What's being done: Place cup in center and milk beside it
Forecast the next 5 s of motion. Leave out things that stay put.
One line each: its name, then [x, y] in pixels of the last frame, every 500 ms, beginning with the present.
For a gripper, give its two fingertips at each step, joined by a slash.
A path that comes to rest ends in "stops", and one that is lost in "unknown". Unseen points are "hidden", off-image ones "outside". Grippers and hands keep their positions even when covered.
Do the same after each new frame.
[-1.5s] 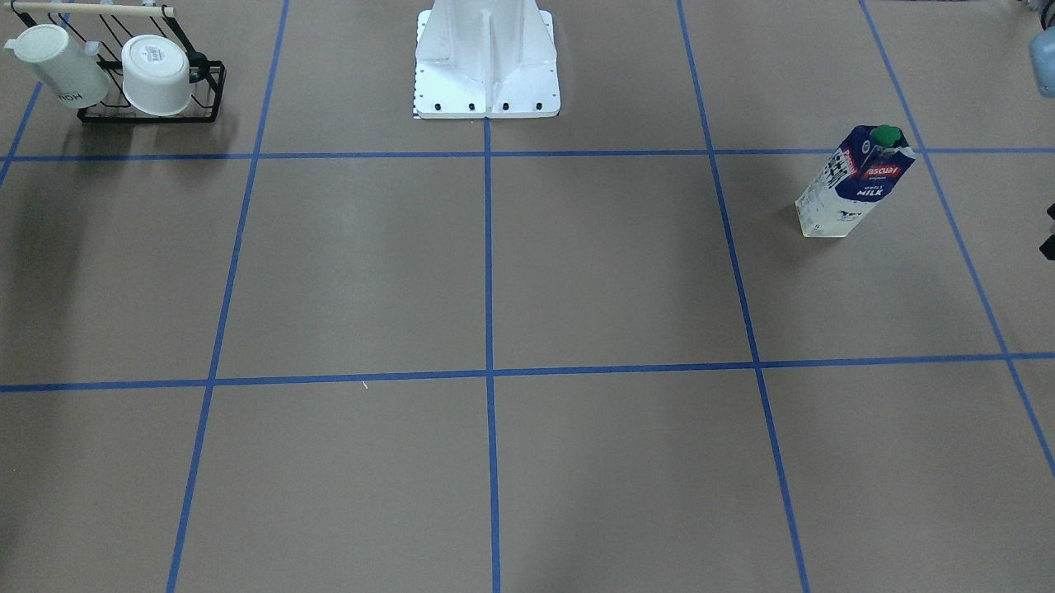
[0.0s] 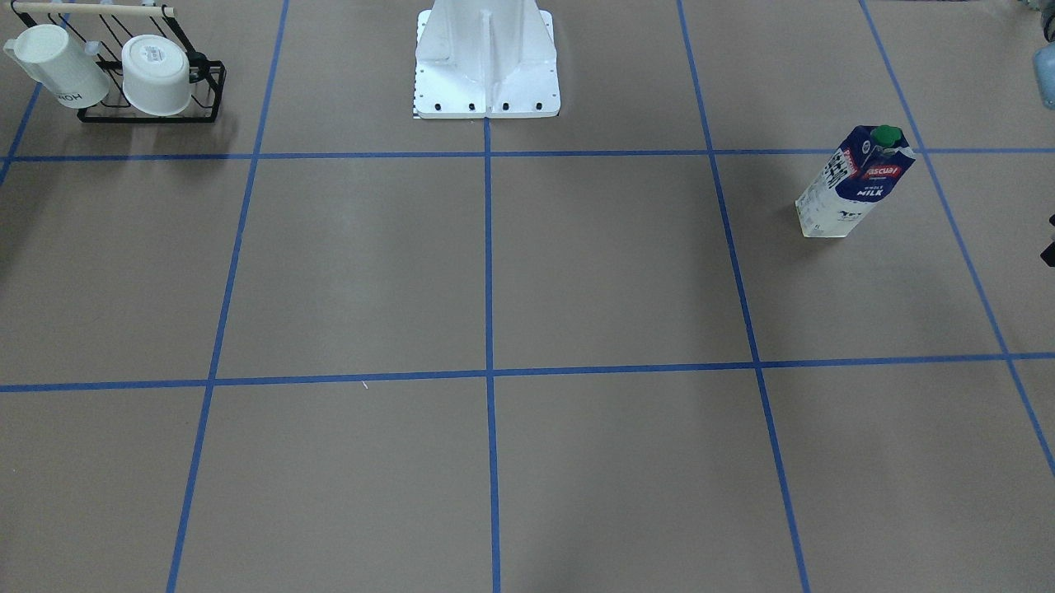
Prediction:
white mug with dark interior: hidden hidden hidden hidden hidden hidden hidden [463, 341] [479, 338] [499, 334] [499, 334]
robot's left gripper: outside/[1044, 266] outside/[1045, 272] outside/[1044, 271] outside/[1043, 271] outside/[1043, 271] outside/[1043, 269] outside/[1043, 270] outside/[1043, 270] outside/[1042, 269] outside/[1041, 268] outside/[1034, 232]
robot's right gripper: outside outside outside outside outside outside [157, 373]/[131, 369] [395, 341]/[370, 338] [469, 327]/[446, 323] [475, 324]/[448, 319] [476, 326]/[411, 313]

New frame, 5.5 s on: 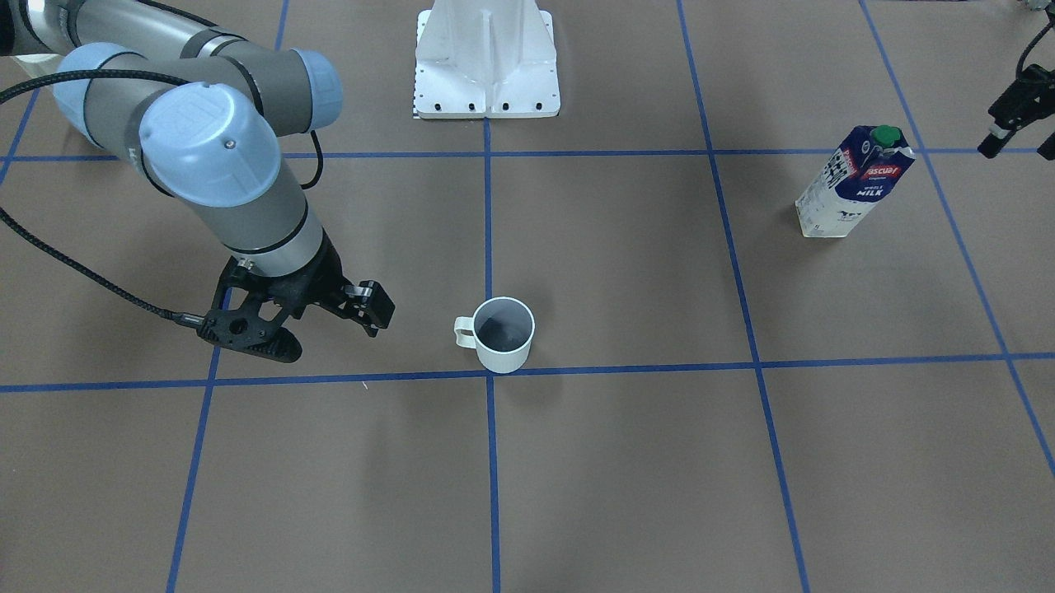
blue and white milk carton: [852, 183] [852, 183] [844, 190] [836, 198] [819, 215] [710, 330] [658, 347] [609, 361] [567, 372] stops
robot's left gripper: [1038, 162]/[982, 159] [936, 155]/[880, 157] [906, 160]/[850, 161] [884, 165]/[854, 165] [864, 192]/[834, 193] [750, 302]/[716, 306] [615, 363]/[581, 365] [586, 354]/[553, 353] [591, 346]/[533, 343] [712, 335]/[636, 327] [978, 313]/[897, 297]
robot's right gripper: [376, 329]/[307, 314] [339, 341]/[270, 327] [329, 346]/[261, 332] [320, 349]/[252, 334] [258, 365]/[187, 349] [195, 371]/[121, 355] [167, 351]/[92, 337] [164, 349]/[89, 336] [164, 350]/[89, 337] [131, 353]/[53, 342] [4, 345]/outside

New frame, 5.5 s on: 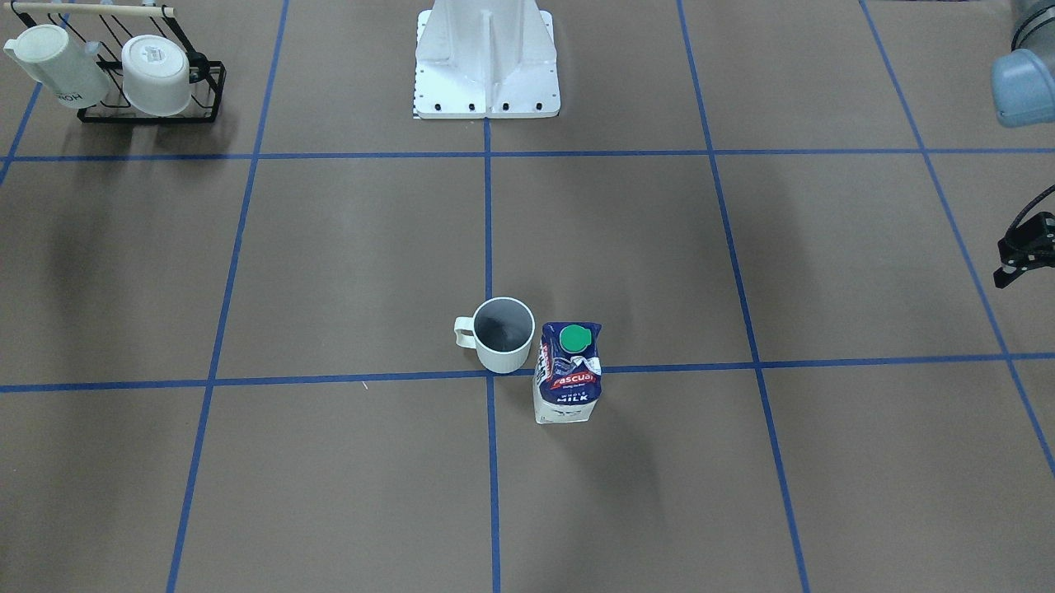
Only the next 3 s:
robot's left gripper: outside/[995, 285] outside/[1000, 288] outside/[1016, 284] outside/[1042, 289] outside/[1040, 301] outside/[1040, 305] outside/[1039, 296]

